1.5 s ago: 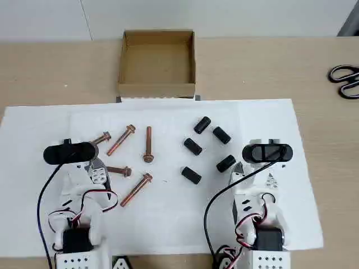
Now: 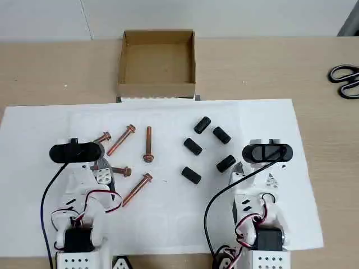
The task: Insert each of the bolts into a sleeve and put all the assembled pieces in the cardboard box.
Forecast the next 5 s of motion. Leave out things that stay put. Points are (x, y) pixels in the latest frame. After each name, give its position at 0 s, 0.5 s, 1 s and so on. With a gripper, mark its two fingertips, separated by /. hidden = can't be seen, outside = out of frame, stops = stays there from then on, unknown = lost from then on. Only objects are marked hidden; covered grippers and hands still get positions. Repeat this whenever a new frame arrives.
left gripper: (94, 143)/(99, 143) (103, 145)/(108, 145) (111, 146)/(116, 147) (113, 149)/(118, 149) (99, 137)/(105, 137) (97, 132)/(103, 133) (89, 144)/(96, 145) (89, 152)/(96, 153) (92, 157)/(98, 159) (94, 160)/(100, 161) (94, 160)/(100, 162)
right gripper: (240, 162)/(245, 163) (242, 162)/(247, 162) (244, 162)/(249, 162) (250, 161)/(255, 162) (258, 162)/(264, 163) (257, 157)/(264, 157) (249, 144)/(257, 141) (227, 141)/(235, 134) (219, 141)/(227, 130) stops

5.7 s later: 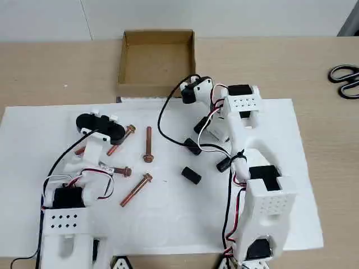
black sleeve: (223, 134) (228, 129) (259, 134) (272, 139) (276, 141) (276, 140) (272, 139) (265, 138) hidden (270, 151) (253, 154)
copper bolt: (121, 140) (121, 140) (121, 140) (121, 140) (121, 140) (121, 140) (122, 140) (124, 137) (124, 114) (117, 113) (113, 122)
left gripper: (95, 163)/(102, 165) (92, 158)/(98, 160) (90, 146)/(97, 148) (104, 142)/(112, 146) (115, 136)/(125, 143) (118, 132)/(128, 140) (121, 137)/(129, 144) (125, 135)/(130, 140) (123, 112)/(129, 115) (114, 104)/(122, 107) (108, 110)/(116, 111)
right gripper: (220, 139)/(226, 130) (225, 133)/(232, 124) (255, 139)/(262, 130) (268, 143)/(275, 134) (273, 145)/(279, 136) (273, 145)/(279, 136) (269, 143)/(276, 134) (261, 142)/(268, 133) (266, 138)/(275, 130) (266, 148)/(277, 141) (246, 158)/(259, 153)

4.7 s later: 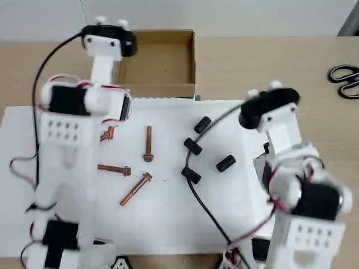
black sleeve: (270, 151) (241, 156) (214, 161) (192, 165) (174, 168) (171, 171) stops
copper bolt: (112, 120) (113, 124) (118, 129) (138, 142) (155, 152) (155, 152) (156, 153) (160, 159) (165, 166) (169, 172) (170, 175)
left gripper: (109, 108)/(117, 109) (107, 112)/(116, 111) (109, 119)/(119, 116) (129, 133)/(140, 130) (145, 144)/(158, 141) (146, 144)/(158, 141) (147, 145)/(159, 143) (151, 152)/(164, 153) (155, 158)/(168, 163) (157, 162)/(172, 169) (151, 154)/(175, 162)
right gripper: (264, 156)/(277, 150) (233, 160)/(247, 154) (204, 163)/(219, 158) (183, 167)/(197, 161) (165, 170)/(179, 163) (161, 174)/(176, 166) stops

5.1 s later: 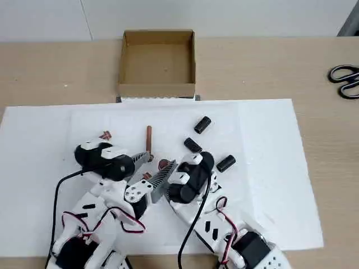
black sleeve: (169, 173) (185, 165) (215, 150) (213, 137) (199, 89) hidden hidden hidden (181, 69) stops
copper bolt: (171, 175) (186, 167) (216, 152) (214, 139) (199, 89) (191, 69) (186, 70) (181, 70) stops
left gripper: (149, 152)/(176, 161) (117, 143)/(123, 143) (95, 144)/(101, 144) (98, 145)/(103, 145) stops
right gripper: (162, 174)/(176, 166) (175, 165)/(190, 159) (205, 147)/(220, 144) (203, 132)/(218, 130) (191, 88)/(205, 84) (184, 71)/(197, 67) (179, 73)/(193, 68) (175, 74)/(190, 69) (181, 94)/(197, 92) (187, 114)/(205, 118) (189, 121)/(208, 126)

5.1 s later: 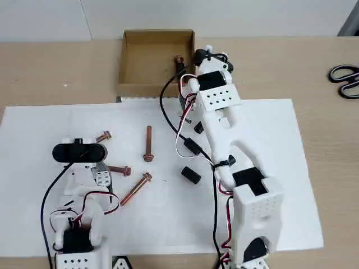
black sleeve: (203, 125) (202, 123) (201, 122) (200, 121) (201, 121) (201, 120) (201, 120) (203, 119) (210, 121) (220, 126) (225, 128)
left gripper: (98, 145)/(103, 145) (98, 145)/(103, 145) (98, 145)/(103, 145) (98, 145)/(103, 145) (98, 145)/(103, 145) (98, 145)/(103, 145) (98, 145)/(103, 145) (97, 144)/(103, 144) (93, 141)/(99, 141) (85, 136)/(92, 137) (91, 137)/(99, 140)
right gripper: (189, 122)/(208, 127) (190, 122)/(207, 126) (191, 122)/(207, 125) (192, 121)/(206, 124) (193, 121)/(206, 124) (194, 120)/(206, 123) (195, 118)/(206, 123) (197, 116)/(209, 121) (203, 118)/(216, 123) (213, 123)/(226, 128) (220, 130)/(233, 136)

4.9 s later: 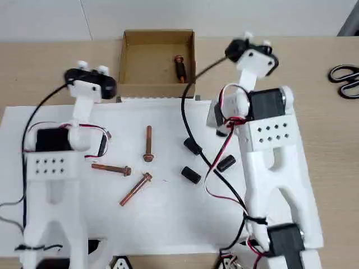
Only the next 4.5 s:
black sleeve: (225, 128) hidden hidden hidden hidden hidden hidden (248, 172) (252, 175) (242, 166)
copper bolt: (93, 143) (93, 143) (93, 143) (93, 143) (93, 143) (93, 142) (93, 120) (106, 107) (102, 124) (99, 136)
left gripper: (91, 137)/(100, 140) (88, 134)/(95, 141) (86, 136)/(93, 145) (88, 139)/(94, 149) (90, 140)/(95, 149) (91, 140)/(95, 146) (92, 118)/(96, 125) (105, 102)/(112, 108) (100, 116)/(111, 116) (92, 127)/(104, 125)
right gripper: (218, 124)/(232, 129) (225, 155)/(240, 161) (240, 174)/(254, 179) (242, 175)/(256, 180) (241, 177)/(255, 182) (240, 174)/(254, 179) (240, 175)/(255, 179) (239, 173)/(255, 174) (242, 172)/(259, 172) (232, 166)/(249, 163)

